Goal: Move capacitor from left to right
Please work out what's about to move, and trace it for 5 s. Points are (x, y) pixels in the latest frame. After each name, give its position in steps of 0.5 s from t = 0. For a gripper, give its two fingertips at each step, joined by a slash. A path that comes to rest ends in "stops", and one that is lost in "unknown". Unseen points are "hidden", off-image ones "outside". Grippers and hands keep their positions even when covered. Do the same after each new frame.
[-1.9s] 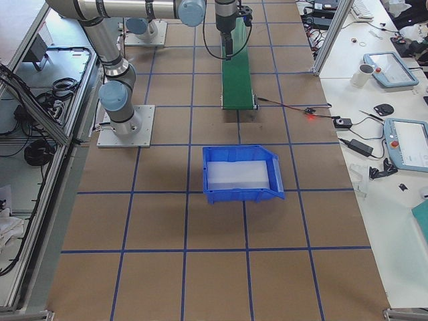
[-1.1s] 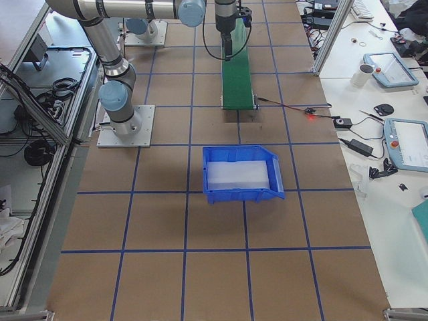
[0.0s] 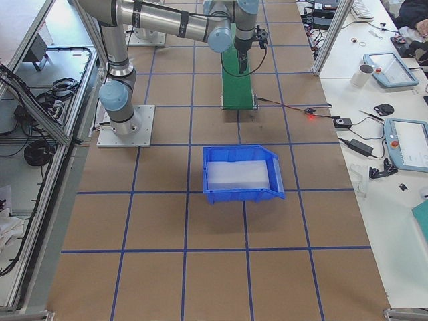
robot's left gripper: outside outside outside outside/(224, 1) outside/(221, 3) outside/(220, 3) outside outside (235, 2)/(235, 5) (235, 11)/(235, 13) (233, 16)/(233, 19)
robot's right gripper: (239, 58)/(241, 72) (242, 63)/(243, 78) (242, 67)/(242, 82) (243, 70)/(243, 85) (246, 72)/(244, 87) stops

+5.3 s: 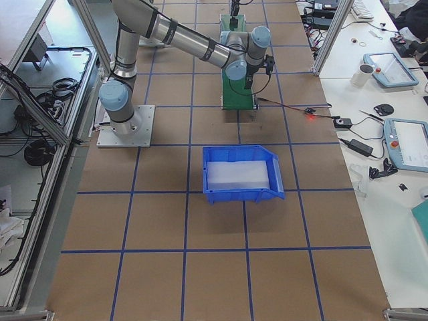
robot's left gripper: (232, 17)/(232, 21) (230, 14)/(232, 21) outside outside outside stops

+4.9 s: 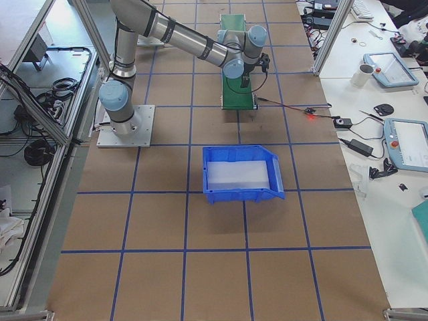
small dark capacitor: hidden (237, 80) (238, 81) (238, 82) (239, 88) (241, 100) (243, 111) (243, 130) (242, 153) (241, 175) (240, 177)
robot's right gripper: (242, 72)/(242, 87) (241, 72)/(242, 86) (238, 73)/(238, 87) (237, 78)/(237, 86) (239, 80)/(239, 85) (246, 78)/(246, 83) (246, 99)/(248, 104) (237, 137)/(240, 144) (242, 165)/(243, 172) (242, 173)/(243, 179) (240, 174)/(241, 181)

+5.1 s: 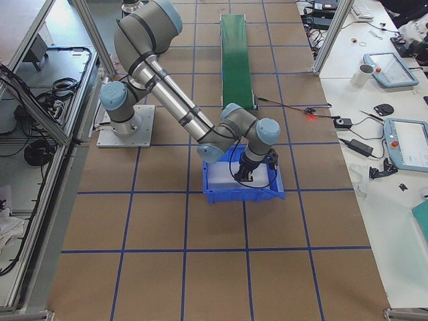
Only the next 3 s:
robot's right gripper: (240, 174)/(241, 181) (240, 166)/(244, 184) (237, 149)/(242, 167) (231, 107)/(234, 124) (234, 75)/(235, 90) (229, 45)/(230, 59) (227, 38)/(228, 52)

